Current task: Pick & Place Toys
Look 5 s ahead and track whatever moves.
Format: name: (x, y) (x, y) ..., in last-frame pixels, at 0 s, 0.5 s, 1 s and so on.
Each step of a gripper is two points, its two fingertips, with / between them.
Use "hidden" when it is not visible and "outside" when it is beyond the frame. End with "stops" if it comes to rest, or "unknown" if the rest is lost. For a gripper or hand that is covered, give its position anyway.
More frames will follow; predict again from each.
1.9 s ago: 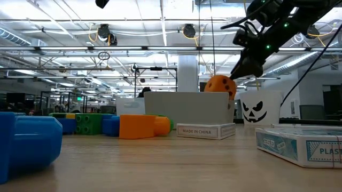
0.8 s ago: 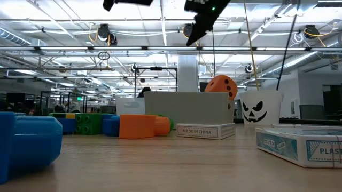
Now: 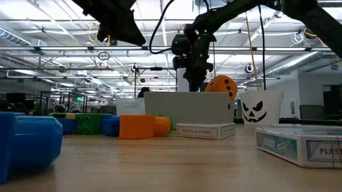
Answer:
orange plush die: (221, 90) (222, 91) (221, 94) (220, 96) (221, 105) stops
robot's left gripper: (143, 45)/(146, 43) (143, 45)/(146, 43) (143, 45)/(146, 43) (140, 45)/(143, 43) (141, 46)/(143, 44) (145, 41)/(147, 39) (135, 42)/(137, 40) (130, 32)/(130, 29) (129, 38)/(130, 35) stops
robot's right gripper: (191, 99)/(191, 99) (193, 105)/(193, 105) (183, 89)/(183, 89) (209, 85)/(209, 85) (214, 106)/(214, 106) (212, 81)/(212, 81) (226, 56)/(226, 56) (236, 62)/(236, 62) (253, 5)/(246, 11) outside (332, 114)/(295, 108)

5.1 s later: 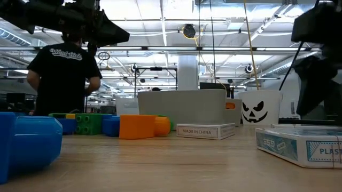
white playing card box: (297, 131) (289, 131) (290, 131) (289, 131) (284, 131) (290, 131) (290, 131) (285, 124) (263, 93) (241, 61) (221, 47)
robot's left gripper: (129, 38)/(130, 35) (129, 38)/(130, 35) (129, 38)/(130, 35) (129, 38)/(130, 35) (129, 38)/(130, 35) (129, 38)/(130, 35) (129, 38)/(130, 35) (129, 38)/(130, 35) (129, 38)/(130, 35) (130, 27)/(131, 23) (127, 29)/(128, 25)
robot's right gripper: (332, 125)/(298, 117) (320, 149)/(297, 139) (333, 140)/(294, 129) (325, 123)/(291, 119) (316, 148)/(286, 136) (305, 90)/(272, 97) (283, 88)/(262, 92) (317, 136)/(289, 128) (328, 133)/(299, 129) (248, 56)/(245, 52) (224, 64)/(225, 56)

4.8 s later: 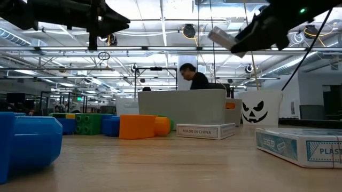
white playing card box: (228, 42) (212, 55) (204, 52) (206, 56) (205, 55) (204, 54) (202, 49) (200, 45) (190, 44) (169, 49) (152, 53)
robot's left gripper: (129, 26)/(130, 21) (136, 25)/(137, 21) (167, 38)/(172, 21) (191, 46)/(199, 27) (188, 48)/(197, 32) (188, 44)/(196, 27) (186, 37)/(194, 19) (187, 43)/(195, 25) (190, 38)/(192, 32) (174, 31)/(175, 28) (147, 60)/(148, 60)
robot's right gripper: (229, 53)/(231, 46) (214, 65)/(215, 56) (207, 64)/(208, 53) (207, 65)/(208, 54) (206, 63)/(208, 52) (205, 63)/(208, 51) (204, 62)/(206, 51) (201, 53)/(204, 43) (200, 51)/(203, 42) (199, 46)/(203, 39) (213, 35)/(219, 34)

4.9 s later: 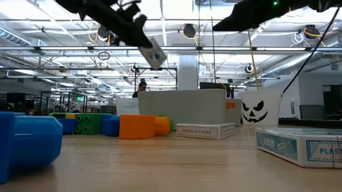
teal and white playing card box: (306, 147) (306, 147) (306, 147) (306, 147) (306, 147) (306, 147) (306, 145) (306, 142) (306, 139) (303, 139) (292, 122)
robot's left gripper: (150, 50)/(152, 49) (145, 84)/(146, 84) (147, 93)/(149, 98) (145, 79)/(150, 83) (139, 36)/(141, 28) (138, 36)/(139, 25) (139, 42)/(141, 30) stops
robot's right gripper: (212, 33)/(218, 31) (215, 44)/(221, 44) (213, 46)/(218, 47) (213, 46)/(218, 45) outside/(220, 9) outside outside/(298, 133) outside/(281, 130) outside/(282, 91) (340, 151)/(274, 137) (332, 150)/(281, 142)

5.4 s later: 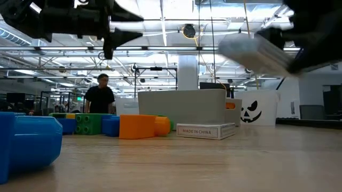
teal and white playing card box: (258, 55) (220, 34) (217, 35) (216, 34) (215, 34) (213, 35) (189, 39) (152, 62) (144, 88) hidden hidden
robot's left gripper: (143, 33)/(144, 19) (178, 12)/outside (195, 38)/(203, 20) (197, 33)/(203, 20) (200, 35)/(207, 20) (206, 36)/(209, 28) (179, 26)/(182, 22) (146, 63)/(148, 64) (144, 93)/(145, 95) (144, 96)/(146, 103) (149, 89)/(151, 98)
robot's right gripper: (274, 70)/(246, 70) (223, 48)/(224, 36) (221, 50)/(223, 37) (221, 49)/(223, 37) (220, 49)/(222, 37) (220, 49)/(221, 38) (225, 36)/(229, 29) (233, 22)/(236, 20) (230, 33)/(235, 30) (228, 32)/(233, 31) (228, 31)/(232, 31)

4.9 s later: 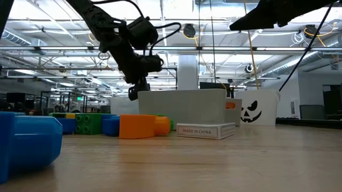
white card box marked Made in China: (206, 131) (206, 131) (206, 131) (206, 131) (206, 131) (206, 131) (215, 132) (238, 133) (254, 133) (246, 131) (244, 131)
robot's left gripper: (148, 91)/(150, 101) (146, 56)/(153, 59) (122, 50)/(125, 39) (115, 59)/(117, 47) stops
robot's right gripper: (228, 31)/(232, 31) (230, 27)/(233, 30) (232, 14)/(229, 26) (194, 75)/(194, 77) (194, 103)/(194, 103) (191, 104)/(191, 104) (209, 122)/(209, 122) (253, 88)/(253, 88) (281, 91)/(281, 91) (242, 135)/(242, 135) (218, 111)/(218, 111)

